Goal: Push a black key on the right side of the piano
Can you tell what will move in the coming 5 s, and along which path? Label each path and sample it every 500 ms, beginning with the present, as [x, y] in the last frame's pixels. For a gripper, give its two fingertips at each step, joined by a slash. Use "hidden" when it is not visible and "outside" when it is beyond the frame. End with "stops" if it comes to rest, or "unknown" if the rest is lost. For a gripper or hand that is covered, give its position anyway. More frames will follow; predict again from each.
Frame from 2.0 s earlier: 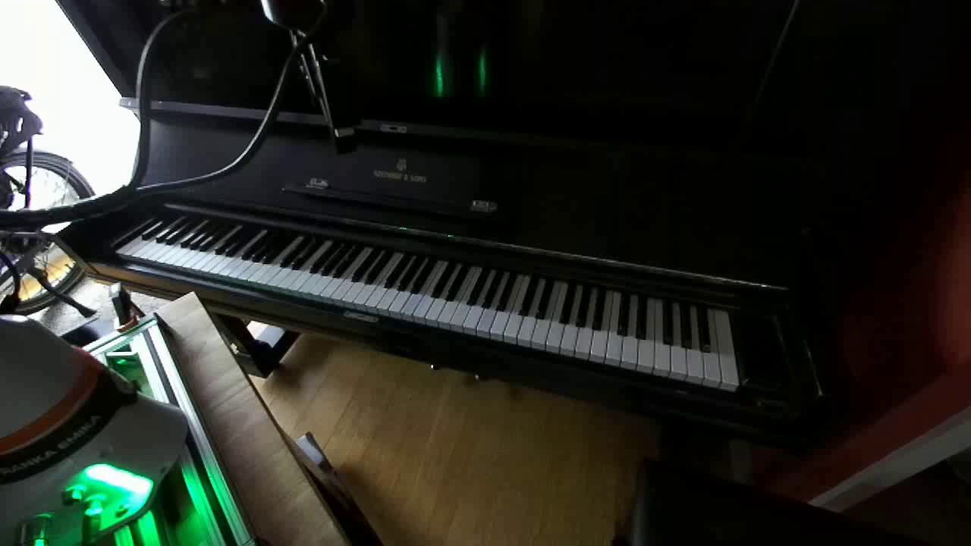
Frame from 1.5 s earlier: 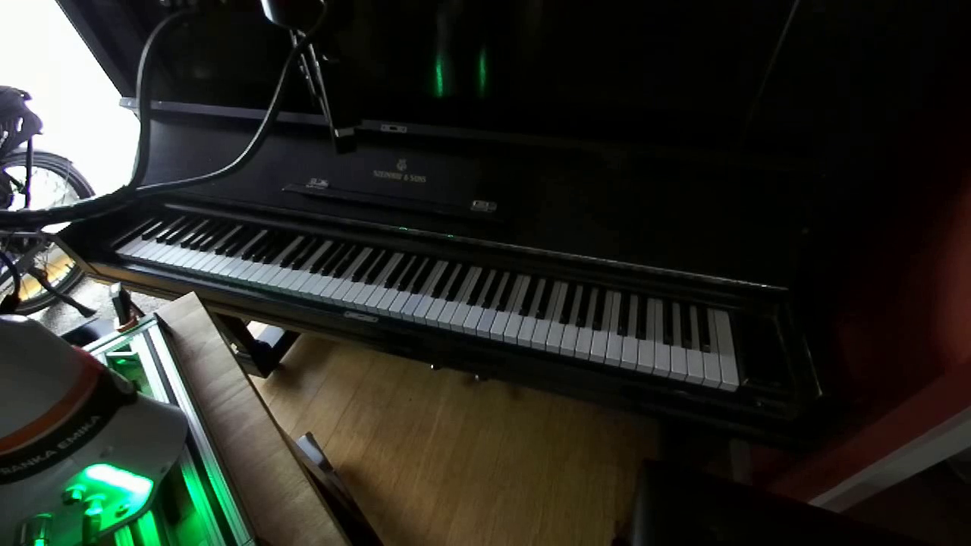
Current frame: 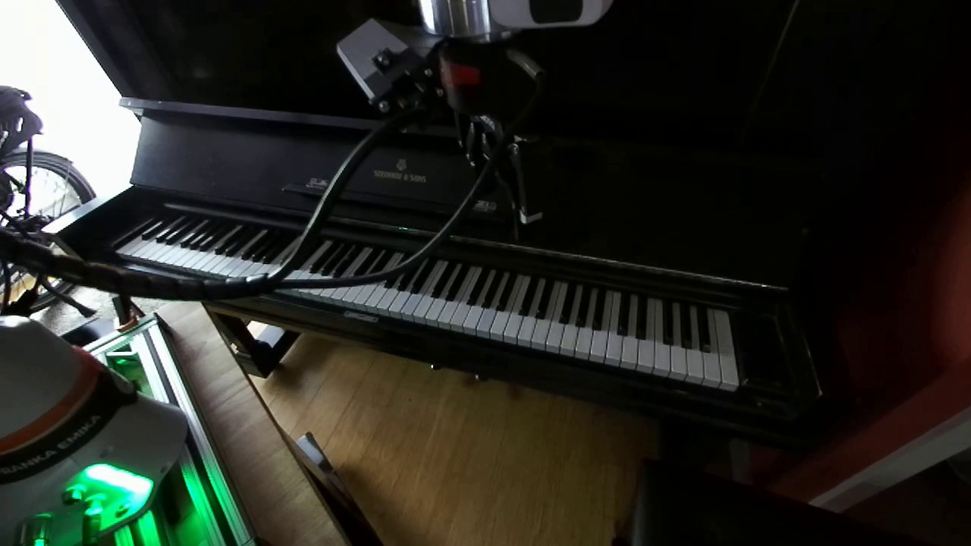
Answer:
black robot gripper: [516, 240]/[495, 215] [556, 250]/[606, 249] [583, 256]/[676, 271] [592, 256]/[687, 272] [596, 255]/[690, 271] [588, 248]/[673, 263] [588, 256]/[667, 273] [596, 273]/[671, 289] [615, 289]/[686, 307] [639, 304]/[701, 323] [657, 311]/[712, 334]

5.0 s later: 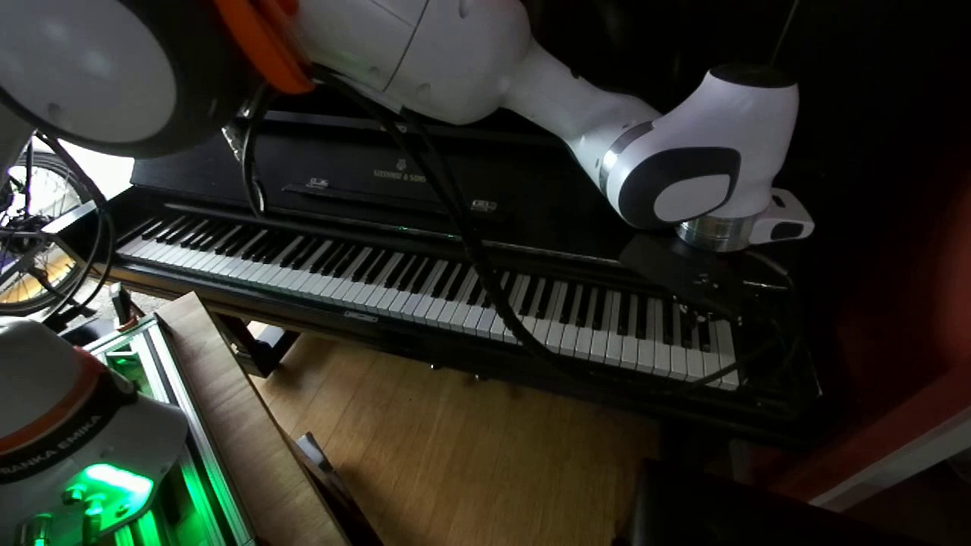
black robot gripper: [657, 311]/[712, 334] [667, 314]/[700, 342] [670, 315]/[694, 345] [671, 317]/[691, 347] [672, 319]/[689, 350] [672, 322]/[689, 352] [672, 322]/[689, 352] [679, 314]/[702, 345] [691, 303]/[725, 332] [701, 290]/[748, 319] [685, 273]/[743, 300]

